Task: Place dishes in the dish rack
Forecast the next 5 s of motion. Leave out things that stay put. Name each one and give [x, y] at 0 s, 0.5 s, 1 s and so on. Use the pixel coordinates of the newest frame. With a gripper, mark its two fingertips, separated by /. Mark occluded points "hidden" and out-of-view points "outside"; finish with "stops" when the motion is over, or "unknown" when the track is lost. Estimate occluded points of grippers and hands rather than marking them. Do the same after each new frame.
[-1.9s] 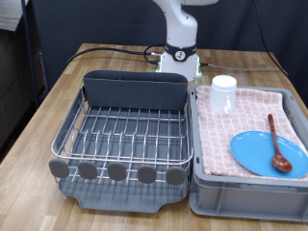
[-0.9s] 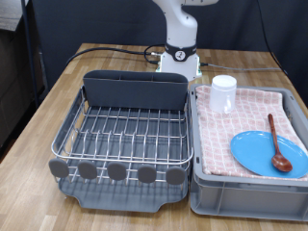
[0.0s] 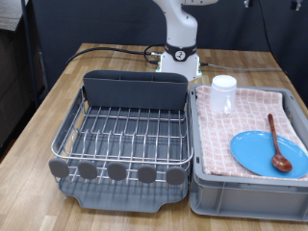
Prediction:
gripper: [251, 7]/[289, 10] [280, 20]/outside [279, 58]/outside [277, 71]/outside [278, 92]/outside [273, 112]/outside [264, 123]/[299, 130] [259, 132]/[293, 139] [254, 137]/[287, 145] [261, 142]/[277, 146] [272, 139]/[275, 140]

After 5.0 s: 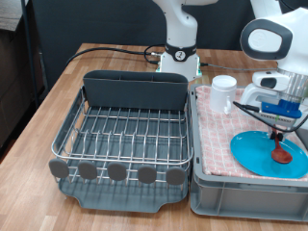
brown wooden spoon: [278, 141] [269, 115] [258, 95] [228, 90] [207, 73] [197, 62] [186, 50] [176, 48] [171, 49] [169, 58] [164, 66]
gripper: [272, 139]/[275, 140] [270, 117]/[273, 118] [257, 97]/[261, 98] [230, 90]/[233, 92] [207, 74]/[208, 76] [198, 66]/[199, 67] [184, 50]/[184, 52] [173, 47]/[173, 48] [171, 51]/[171, 52] [172, 61]/[172, 62] [165, 70]/[165, 71]

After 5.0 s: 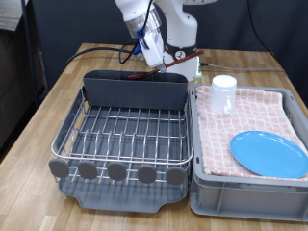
brown wooden spoon: [164, 66] [161, 76] [158, 79] stops
gripper: [165, 70]/[165, 71] [156, 75]/[156, 76] [153, 67]/[153, 75] [160, 52]/[161, 64] [187, 42]/[200, 53] [201, 43]/[222, 53] [211, 52]/[239, 61] [223, 67]/[253, 77] [238, 74]/[271, 86] [243, 81]/[277, 93] [244, 104]/[280, 111]

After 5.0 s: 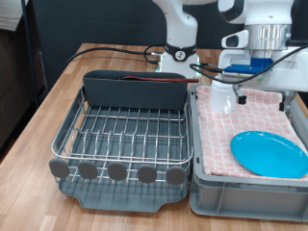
blue plate: [270, 154] [270, 154] [270, 154] [270, 154] [270, 154] [270, 154] [271, 155] [277, 155] [279, 154] [279, 152] [274, 148]
gripper: [244, 104]/[280, 111] [235, 118]/[268, 123] [231, 121]/[263, 126] [228, 123]/[260, 130] [227, 128]/[258, 135] [227, 135]/[258, 142] [228, 139]/[259, 145] [236, 141]/[251, 144] [240, 142]/[242, 143] [240, 142]/[241, 142] [236, 134]/[237, 134]

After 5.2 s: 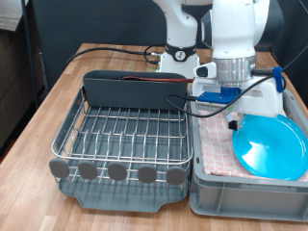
blue plate: [271, 146] [261, 138] [240, 119] [211, 92] [188, 83] [150, 82] [124, 83] [116, 84] [108, 87] [101, 92] [97, 96]
gripper: [234, 129]/[235, 129] [228, 117]/[228, 118] [220, 101]/[221, 101] [195, 65]/[195, 65] [175, 52]/[176, 52] [133, 48]/[133, 48] [103, 54]/[104, 54] [99, 54]/[100, 54] [91, 59]/[92, 59] [88, 66]/[89, 66] [88, 73]/[88, 73]

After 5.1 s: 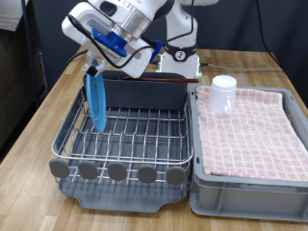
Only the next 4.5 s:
blue plate: [96, 96] [100, 102] [100, 104] [98, 108] [96, 113] [95, 119] [93, 122] stops
gripper: [88, 74]/[88, 74] [93, 82]/[94, 82] [92, 83]/[92, 83] [91, 87]/[91, 87] [92, 93]/[92, 93] [89, 96]/[93, 98] [81, 92]/[107, 102] [77, 75]/[113, 85] [78, 60]/[116, 68] [84, 57]/[122, 64]

